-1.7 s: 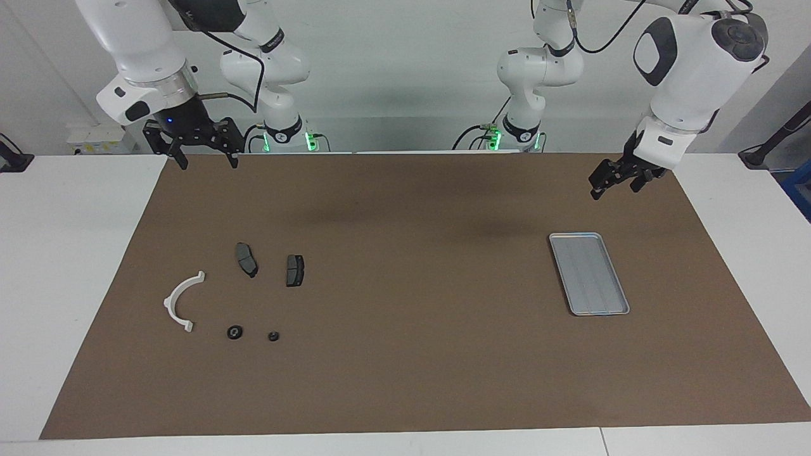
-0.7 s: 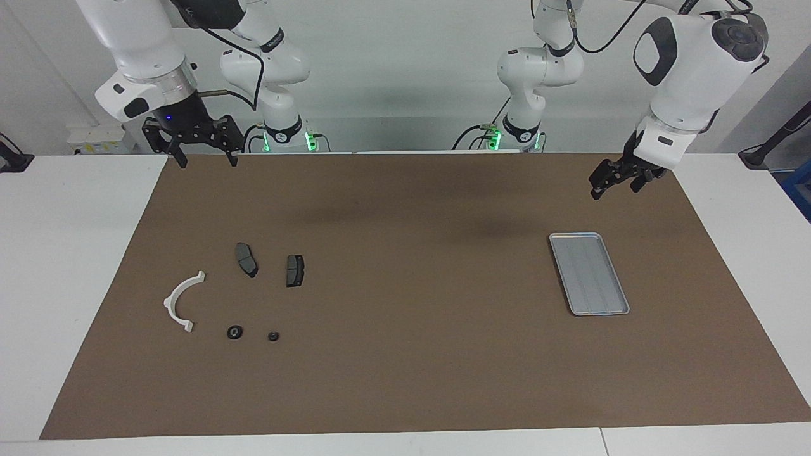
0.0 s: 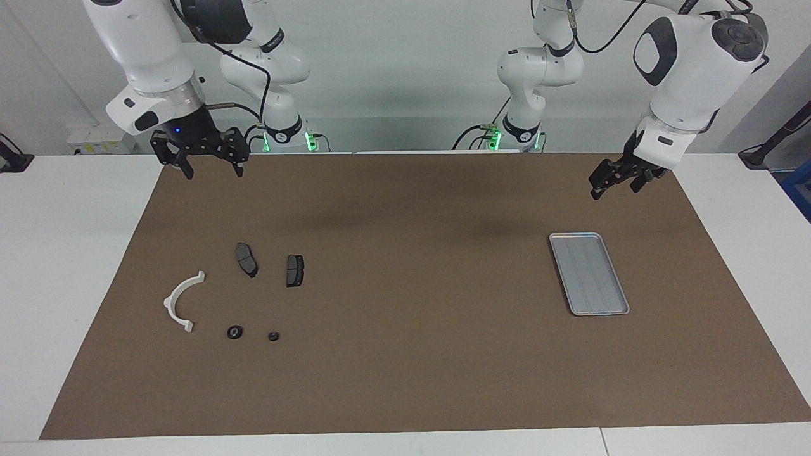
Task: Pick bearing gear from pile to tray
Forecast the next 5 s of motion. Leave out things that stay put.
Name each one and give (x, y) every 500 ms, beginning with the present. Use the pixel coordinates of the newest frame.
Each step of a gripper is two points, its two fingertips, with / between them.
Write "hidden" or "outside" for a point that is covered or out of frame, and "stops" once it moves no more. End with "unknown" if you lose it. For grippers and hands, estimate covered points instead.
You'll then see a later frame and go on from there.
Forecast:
small black bearing gear: (274, 336) (274, 336) (274, 336) (274, 336) (274, 336) (274, 336) (274, 336) (274, 336) (288, 288) (306, 234) (443, 212)
robot's right gripper: (197, 191)/(242, 189) (226, 270)/(267, 268) (244, 308)/(282, 307) (255, 330)/(293, 330) (257, 337)/(292, 337) (260, 337)/(290, 338) (268, 338)/(282, 338) (271, 338)/(281, 338) (263, 291)/(274, 291) (355, 206)/(365, 208) (439, 212)/(448, 215)

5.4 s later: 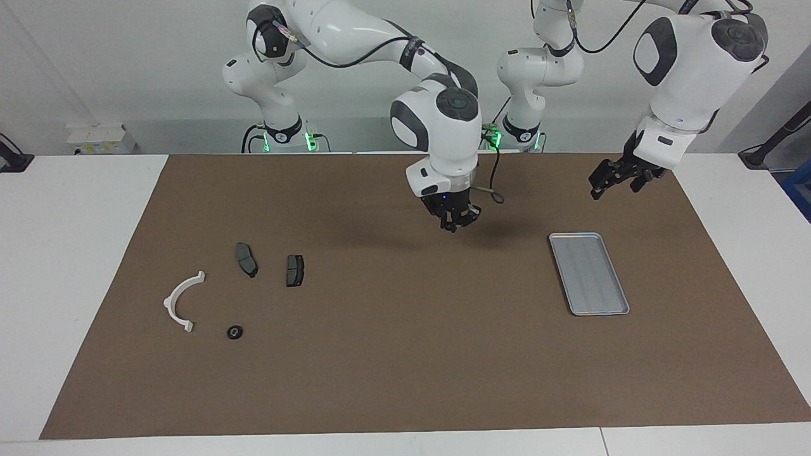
small black bearing gear: (451, 228) (461, 263) stops
robot's right gripper: (451, 251)/(459, 255) (456, 267)/(464, 270) (453, 268)/(463, 272) (420, 250)/(453, 265) (307, 267)/(350, 268) (222, 311)/(266, 301) (212, 330)/(253, 322) (213, 341)/(252, 333) (218, 337)/(255, 330) (219, 335)/(251, 329) (228, 334)/(242, 331)

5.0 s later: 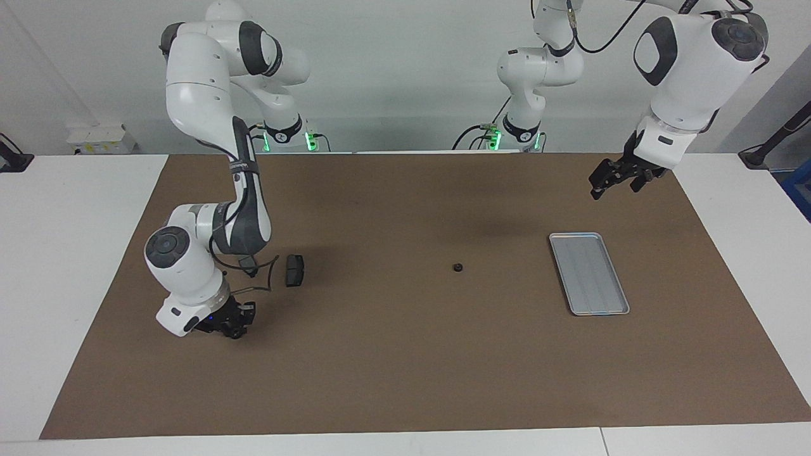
larger black bearing gear: (234, 332) (230, 332) (224, 322) (209, 274) (204, 250) (202, 242) (200, 242) (198, 242) (185, 243) stops
robot's right gripper: (228, 334)/(242, 331) (222, 334)/(236, 331) (219, 326)/(234, 324) (201, 271)/(217, 268) (194, 243)/(211, 240) (194, 243)/(211, 240) (192, 243)/(209, 240) (191, 243)/(208, 240) (174, 242)/(192, 240) stops

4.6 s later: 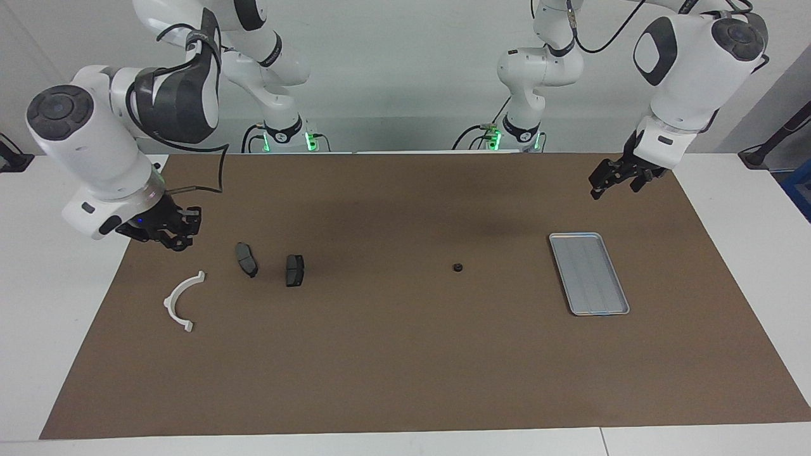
small black bearing gear: (457, 267) (457, 267) (457, 267) (457, 267) (457, 267) (457, 267) (457, 267) (456, 267) (500, 267) (567, 272) (591, 279)
larger black bearing gear: (180, 243) (181, 242) (183, 242) (184, 242) (184, 242) (184, 242) (183, 242) (182, 242) (182, 242) (210, 240) (310, 232)
robot's left gripper: (598, 196)/(634, 188) (598, 196)/(634, 188) (592, 194)/(629, 187) (526, 220)/(556, 206) (456, 273)/(482, 256) (449, 282)/(475, 265) (446, 279)/(469, 263) (453, 273)/(461, 267) (494, 270)/(501, 266) (591, 270)/(598, 266) (589, 283)/(596, 280)
robot's right gripper: (171, 244)/(189, 241) (171, 244)/(189, 241) (174, 243)/(192, 241) (174, 243)/(192, 241) (174, 243)/(192, 241) (174, 243)/(192, 241) (174, 243)/(192, 241) (173, 244)/(191, 241) (173, 244)/(191, 241) (181, 244)/(199, 242) (315, 222)/(330, 224)

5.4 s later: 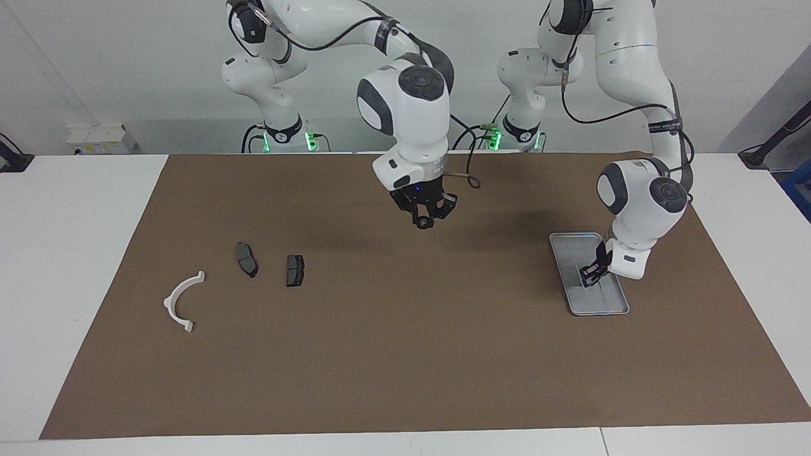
larger black bearing gear: (423, 222) (440, 247) (446, 262) (444, 265) (443, 265) (442, 265) (442, 265) (442, 265) (470, 264) (532, 255) (587, 249)
robot's left gripper: (588, 283)/(595, 280) (585, 287)/(598, 281) (576, 285)/(603, 271) (540, 279)/(567, 264) (509, 281)/(533, 262) (444, 279)/(467, 259) (436, 278)/(456, 261) (436, 277)/(453, 263) (452, 272)/(461, 264) (552, 259)/(562, 253) (589, 256)/(598, 251)
robot's right gripper: (414, 220)/(428, 224) (442, 255)/(454, 259) (439, 265)/(451, 268) (436, 264)/(452, 269) (402, 277)/(437, 286) (330, 279)/(369, 282) (255, 274)/(297, 274) (216, 248)/(260, 246) (181, 207)/(229, 206) (178, 177)/(225, 176) (172, 179)/(219, 179)

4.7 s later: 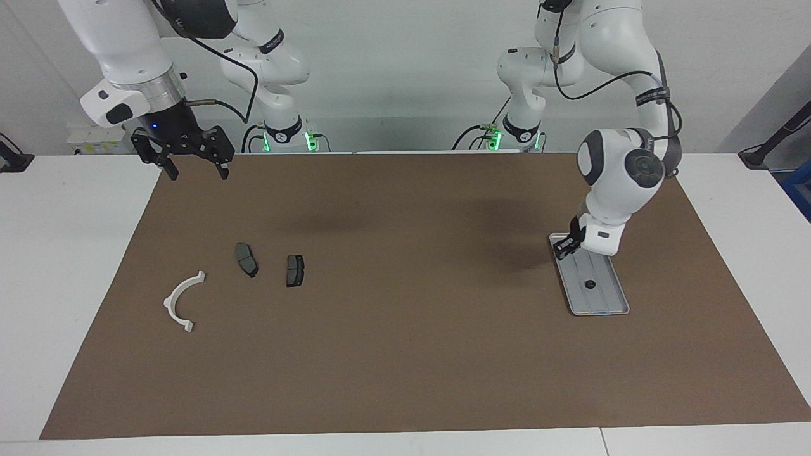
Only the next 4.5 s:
larger black bearing gear: (563, 250) (593, 248) (579, 248) stops
robot's left gripper: (584, 254)/(594, 249) (580, 257)/(590, 252) (578, 254)/(587, 250) (577, 256)/(586, 251) (579, 250)/(603, 239) (621, 194)/(652, 182) (616, 196)/(649, 185) (619, 182)/(653, 173) (618, 172)/(653, 162) (619, 169)/(653, 159)

